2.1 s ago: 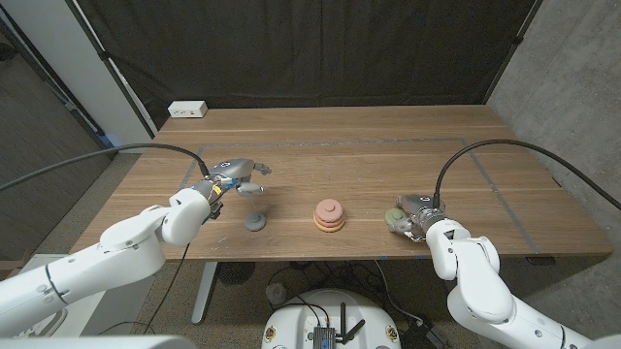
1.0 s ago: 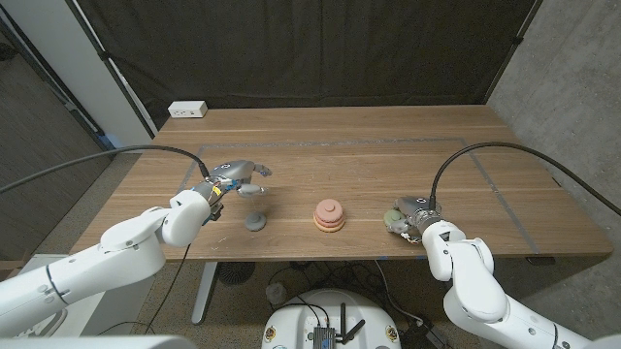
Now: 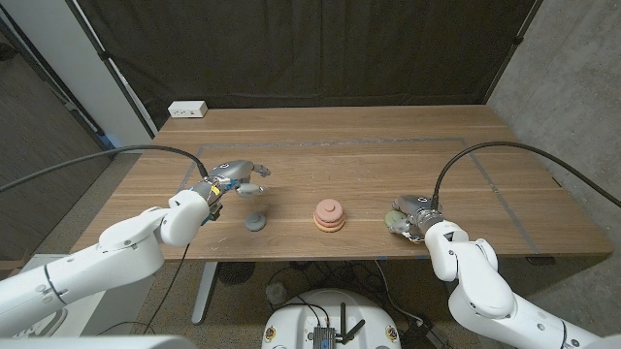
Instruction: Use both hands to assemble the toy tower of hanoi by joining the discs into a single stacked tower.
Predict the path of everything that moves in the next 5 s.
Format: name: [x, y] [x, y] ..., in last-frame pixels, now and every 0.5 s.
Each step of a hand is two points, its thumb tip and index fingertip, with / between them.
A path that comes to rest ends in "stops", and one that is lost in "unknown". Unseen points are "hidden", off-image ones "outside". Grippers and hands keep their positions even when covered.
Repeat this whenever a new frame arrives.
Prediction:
green disc: [396, 219] [395, 212] [393, 206] [388, 200] [381, 196] [370, 195] [358, 194] [344, 192] [333, 191] [328, 193] [328, 198]
right robot hand: [389, 231]/[394, 208] [389, 223]/[394, 202] [387, 217]/[392, 195] [382, 210]/[388, 189] [376, 207]/[380, 185] [366, 205]/[367, 184] [355, 205]/[355, 182] [342, 203]/[341, 181] [331, 202]/[329, 180] [326, 204]/[323, 182] [325, 208]/[323, 187]

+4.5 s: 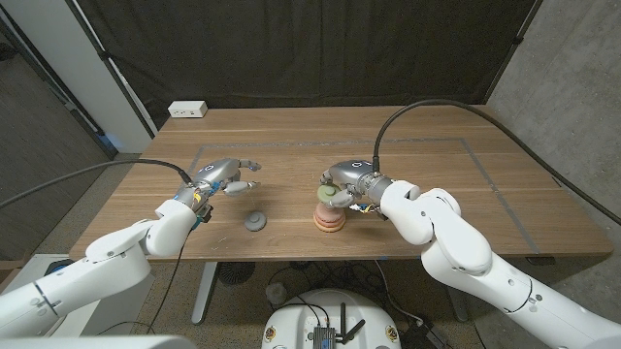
green disc: [328, 193] [328, 198] [328, 202] [329, 206] stops
right robot hand: [326, 204]/[323, 182] [325, 208]/[323, 187] [325, 213]/[323, 191] [327, 216]/[324, 194] [326, 217]/[324, 196] [327, 217]/[326, 196] [328, 218]/[328, 196] [329, 218]/[329, 195] [330, 216]/[330, 192] [337, 210]/[338, 187] [348, 201]/[351, 181]

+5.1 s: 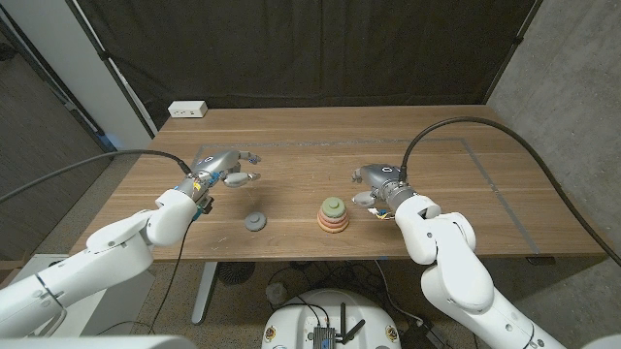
left robot hand: [259, 175]/[260, 159] [264, 175]/[263, 158] [266, 177]/[265, 159] [267, 181]/[266, 163] [263, 187]/[263, 168] [254, 193]/[263, 173] [253, 201]/[263, 180] [252, 210]/[263, 187] [250, 216]/[262, 192] [249, 221]/[263, 196] [248, 226]/[263, 201]
right robot hand: [350, 200]/[353, 179] [372, 197]/[375, 176] [388, 197]/[391, 174] [400, 199]/[403, 174] [397, 201]/[401, 175] [396, 200]/[399, 175] stops

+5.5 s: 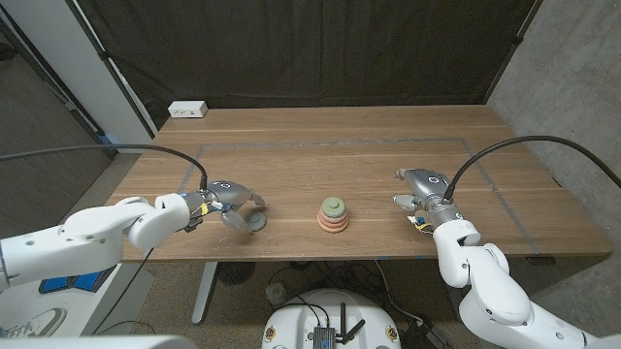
gray disc: [255, 222] [255, 222] [255, 222] [255, 221] [255, 220] [255, 220] [254, 217] [254, 209] [256, 201] [258, 193] [261, 187]
left robot hand: [247, 230]/[263, 206] [247, 234]/[262, 208] [248, 235]/[262, 210] [253, 234]/[265, 210] [254, 232]/[264, 210] [254, 232]/[263, 210] [253, 229]/[262, 208] [253, 221]/[262, 201] [254, 213]/[264, 193] [256, 204]/[265, 186] [258, 197]/[269, 180]

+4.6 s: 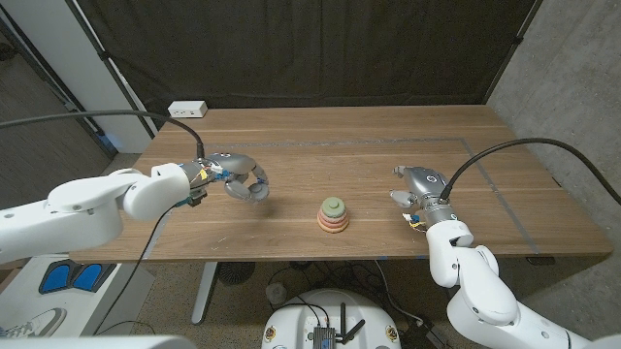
gray disc: [258, 192] [262, 186] [272, 184] [283, 182] [294, 182] [306, 185] [319, 188] [326, 192] [332, 196] stops
left robot hand: [256, 203]/[266, 184] [259, 196]/[270, 178] [268, 194]/[280, 177] [276, 191]/[291, 175] [286, 191]/[302, 175] [299, 194]/[315, 178] [311, 196]/[328, 182] [319, 200]/[337, 186] [324, 205]/[343, 190] stops
right robot hand: [390, 194]/[394, 172] [391, 193]/[395, 171] [392, 193]/[396, 171] [393, 194]/[398, 171] [395, 194]/[400, 171] [397, 195]/[402, 173] [398, 197]/[405, 174] [401, 197]/[407, 174] stops

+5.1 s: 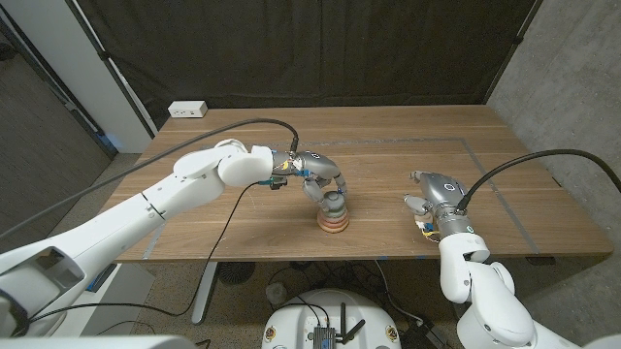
left robot hand: [325, 208]/[343, 195] [325, 211]/[343, 199] [327, 212]/[344, 200] [326, 211]/[345, 199] [325, 210]/[344, 196] [325, 210]/[346, 194] [323, 210]/[345, 192] [319, 205]/[336, 183] [309, 200]/[323, 175] [298, 197]/[309, 174] [288, 196]/[296, 174]

